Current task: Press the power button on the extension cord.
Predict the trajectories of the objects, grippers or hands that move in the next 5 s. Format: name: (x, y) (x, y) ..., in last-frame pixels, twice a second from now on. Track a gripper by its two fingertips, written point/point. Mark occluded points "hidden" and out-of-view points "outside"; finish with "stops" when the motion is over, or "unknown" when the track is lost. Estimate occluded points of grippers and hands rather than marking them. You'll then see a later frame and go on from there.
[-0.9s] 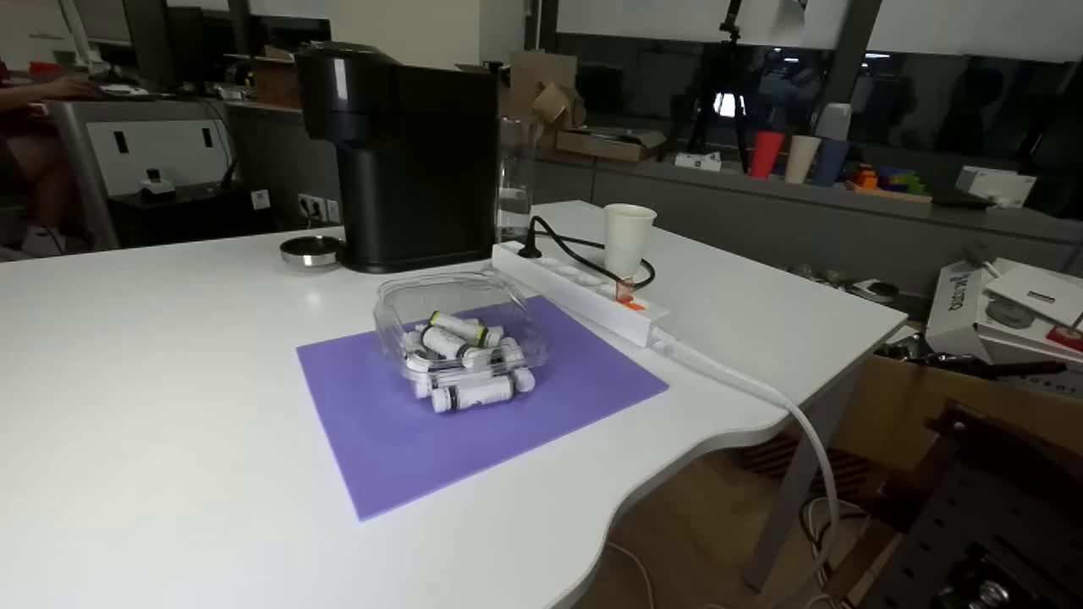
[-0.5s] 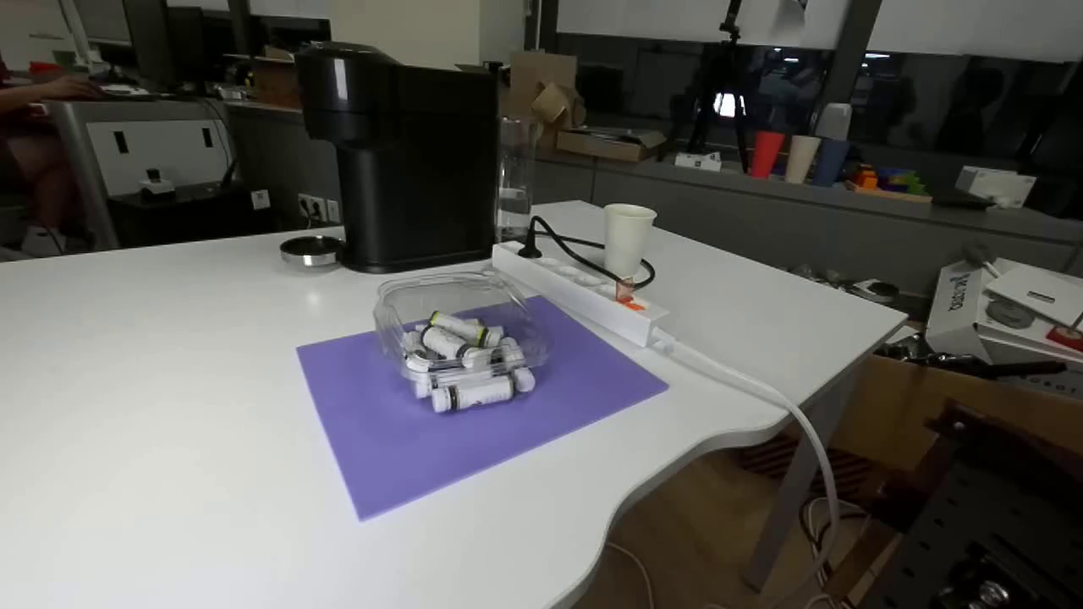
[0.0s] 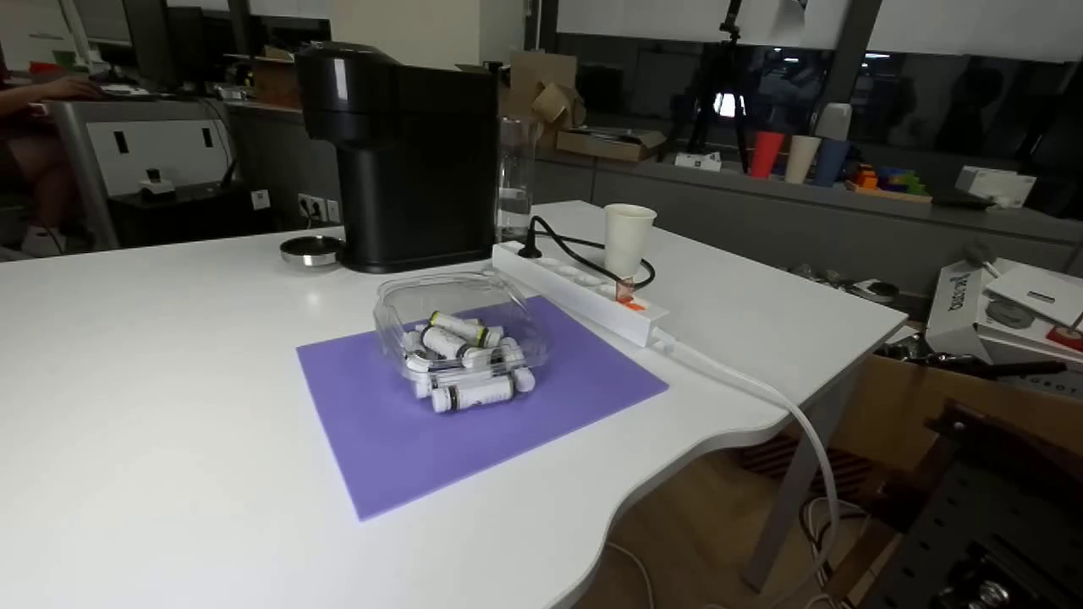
gripper: outside outside (763, 59)/(718, 62) (731, 117)/(714, 117) (715, 147)/(710, 147) (731, 182)/(730, 182) (726, 190)/(726, 190) (685, 222)/(684, 222) (657, 248)/(656, 248) (643, 272)/(642, 273) (640, 291)/(640, 291)

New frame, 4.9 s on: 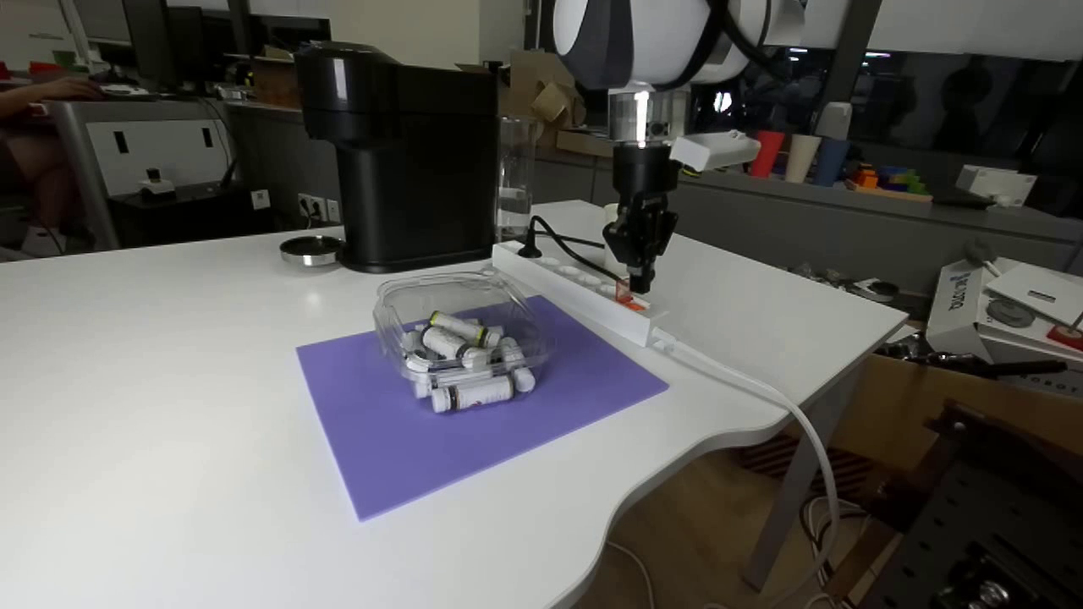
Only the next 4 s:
gripper: (640, 290)/(640, 290) (637, 299)/(637, 299) (634, 302)/(634, 302) (632, 303)/(632, 303) (627, 302)/(626, 302) (621, 298)/(620, 298) (619, 259)/(611, 264) (628, 229)/(598, 246) (661, 209)/(615, 228)

